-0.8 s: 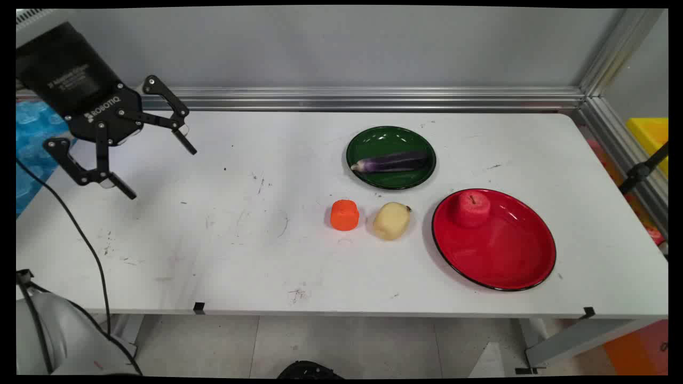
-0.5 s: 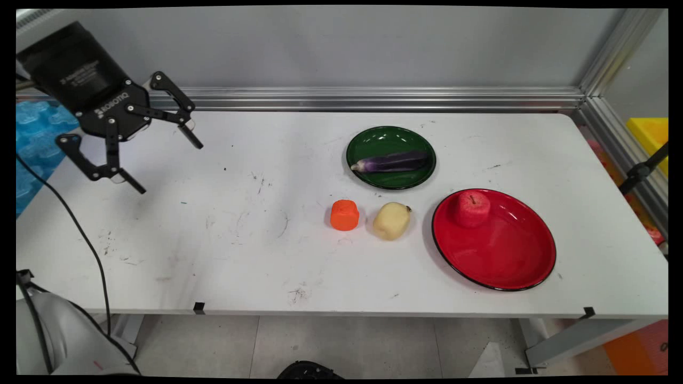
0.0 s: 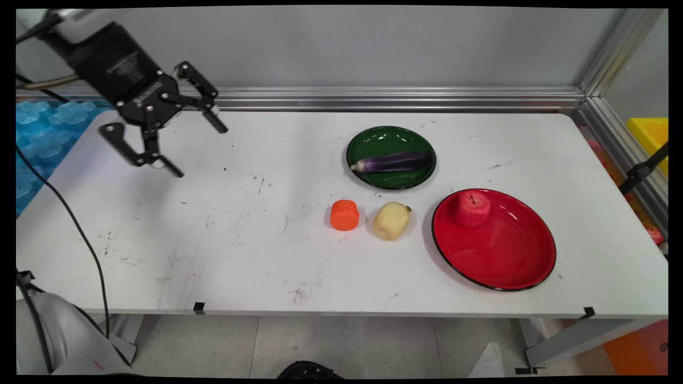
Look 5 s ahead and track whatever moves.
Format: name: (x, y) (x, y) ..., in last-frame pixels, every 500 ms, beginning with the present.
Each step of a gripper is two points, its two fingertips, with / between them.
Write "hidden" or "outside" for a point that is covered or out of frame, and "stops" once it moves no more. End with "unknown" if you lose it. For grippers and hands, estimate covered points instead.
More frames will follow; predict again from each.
purple eggplant: (392, 162) (392, 162) (392, 162) (392, 162) (392, 162) (392, 162) (391, 162) (391, 161) (388, 147) (382, 131) (368, 127)
black two-finger gripper: (180, 175)/(225, 131) (251, 149)/(272, 108) (318, 131)/(322, 95) (365, 127)/(357, 96) (376, 139)/(368, 111) (387, 151)/(379, 126) (393, 160)/(386, 139) (390, 163)/(386, 149) (384, 149)/(382, 138) (376, 134)/(374, 123) (361, 131)/(359, 120)

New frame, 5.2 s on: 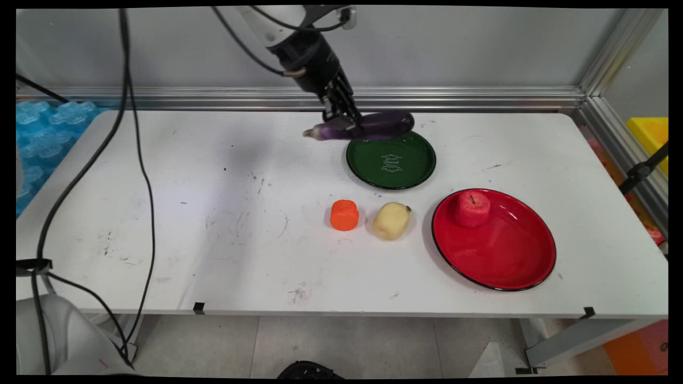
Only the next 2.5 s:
purple eggplant: (362, 126) (358, 158) (369, 193) (375, 225) (372, 247) (369, 260)
black two-finger gripper: (355, 130)/(353, 118) (348, 162)/(347, 148) (359, 194)/(357, 181) (365, 227)/(363, 213) (364, 250)/(362, 236) (361, 264)/(360, 246)

